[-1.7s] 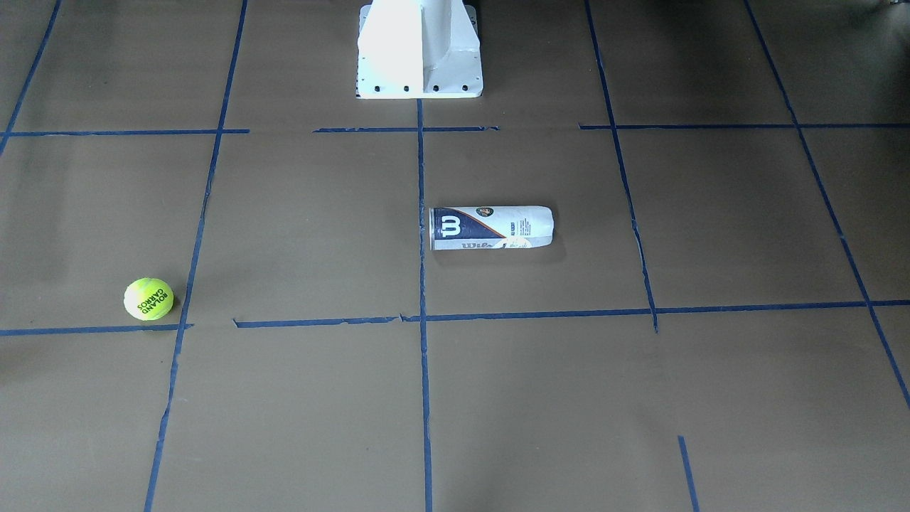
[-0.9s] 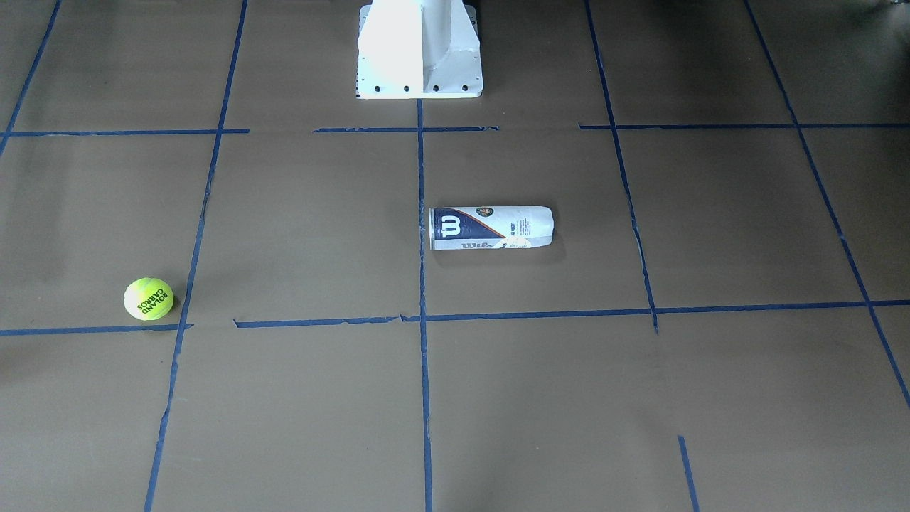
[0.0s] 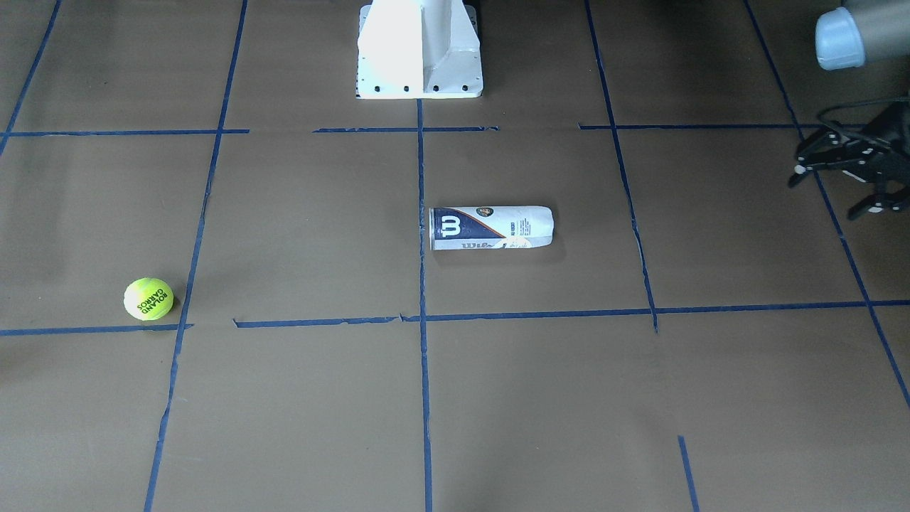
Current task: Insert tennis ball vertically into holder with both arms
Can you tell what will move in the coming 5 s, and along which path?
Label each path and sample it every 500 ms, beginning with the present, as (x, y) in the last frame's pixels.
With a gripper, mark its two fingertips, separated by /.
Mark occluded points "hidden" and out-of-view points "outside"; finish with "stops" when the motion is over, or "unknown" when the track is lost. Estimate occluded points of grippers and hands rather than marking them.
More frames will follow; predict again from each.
white tennis ball can: (492, 228) (492, 228) (492, 228) (492, 228) (492, 228) (492, 228) (492, 228) (492, 228) (492, 229) (492, 229) (455, 214)
robot's left gripper: (851, 213)/(796, 185) (675, 215)/(634, 173) (530, 207)/(501, 163) (462, 233)/(445, 188) (451, 230)/(444, 189) (450, 238)/(444, 198) (449, 245)/(445, 206) (453, 249)/(449, 211) (454, 254)/(450, 217) (452, 255)/(449, 226) (415, 237)/(408, 209)

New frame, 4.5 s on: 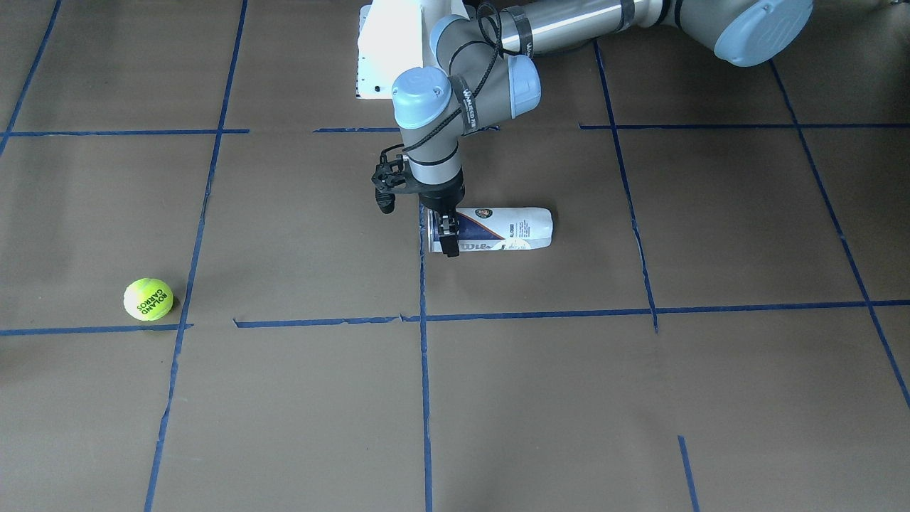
white tennis ball can: (492, 229) (454, 214) (417, 199) (414, 197) stops
yellow tennis ball with black print: (148, 299) (148, 299) (148, 299) (148, 299) (148, 299) (148, 299) (148, 299) (148, 299) (148, 299) (148, 299) (179, 276)
robot's left gripper: (452, 255)/(449, 226) (414, 237)/(407, 209) (400, 219)/(373, 189) (416, 220)/(383, 190) (418, 214)/(386, 184) (416, 209)/(384, 180) stops
robot's right gripper: outside outside outside outside (28, 240)/outside (90, 265)/(28, 278) (126, 283)/(66, 296) (167, 285)/(110, 298) (174, 291)/(116, 304) (172, 295)/(123, 306) (191, 281)/(150, 292)

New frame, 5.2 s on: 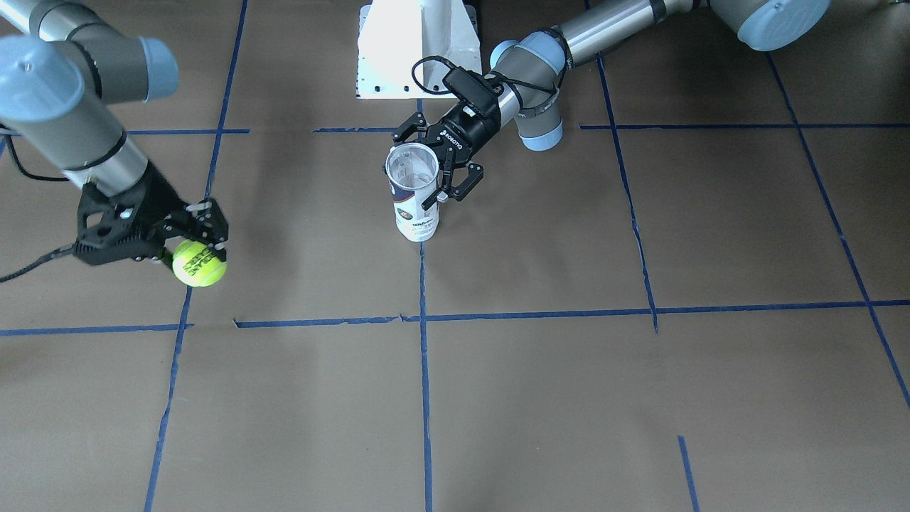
yellow tennis ball with black print: (199, 262) (311, 196) (350, 174) (386, 154) (407, 167) (415, 209) stops
robot's right gripper: (222, 258)/(180, 268) (334, 189)/(293, 200) (407, 151)/(365, 162) (424, 141)/(383, 153) (425, 133)/(383, 144) (436, 125)/(384, 139) (400, 132)/(342, 146) (213, 218)/(147, 228) (23, 306)/outside outside outside

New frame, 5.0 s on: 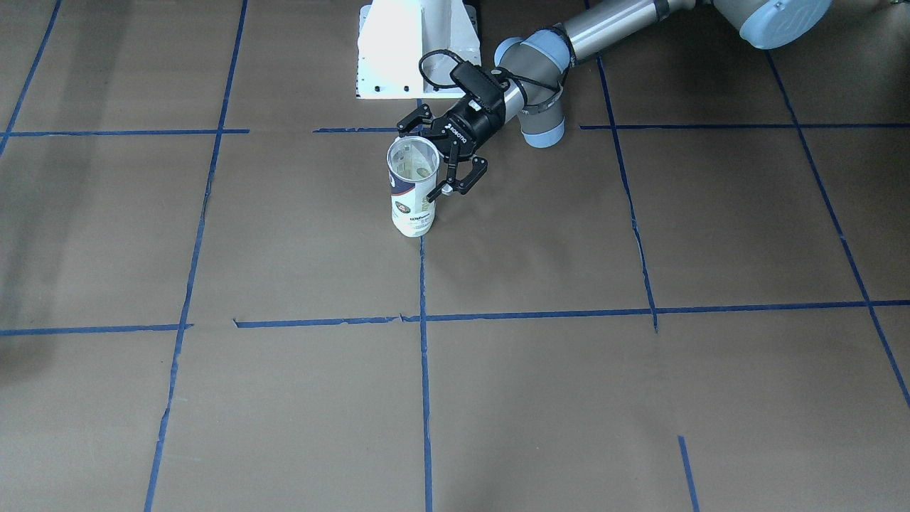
yellow tennis ball: hidden hidden hidden hidden hidden hidden hidden (292, 187) (349, 160) (406, 134) (409, 159)
robot's right gripper: outside outside outside outside outside (7, 330)/outside (183, 239)/(149, 249) (354, 162)/(320, 170) (428, 130)/(391, 138) (428, 129)/(392, 136) (432, 126)/(382, 135)

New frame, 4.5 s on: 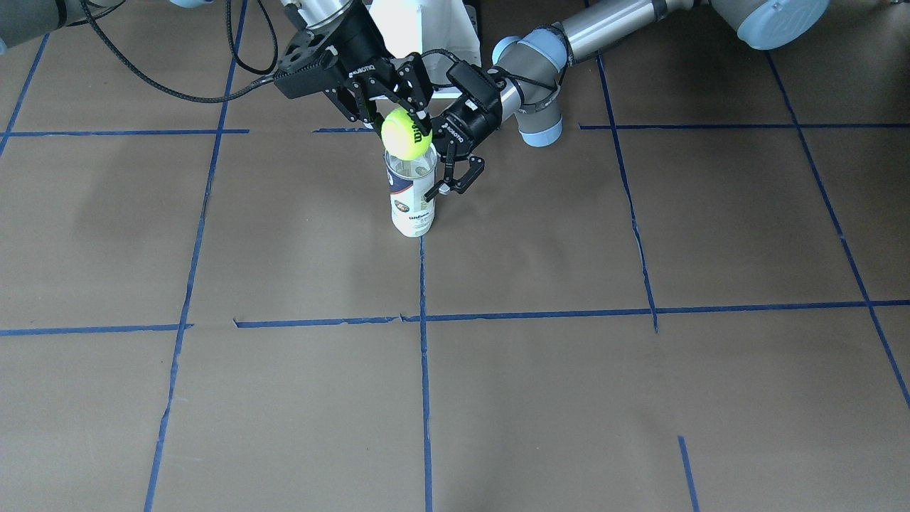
yellow tennis ball: (407, 134) (409, 160) (412, 186) stops
robot's left gripper: (422, 199)/(385, 163) (422, 199)/(385, 163) (422, 199)/(385, 162) (417, 185)/(378, 146) (415, 160)/(369, 116) (453, 192)/(397, 147) (566, 284)/(502, 251) (743, 322)/(681, 295) (905, 303)/(841, 286) outside outside
robot's right gripper: (428, 129)/(392, 136) (432, 126)/(382, 135) (428, 125)/(378, 135) (356, 145)/(304, 156) (252, 190)/(196, 199) (167, 216)/(106, 224) (72, 244)/(3, 254) outside outside outside outside

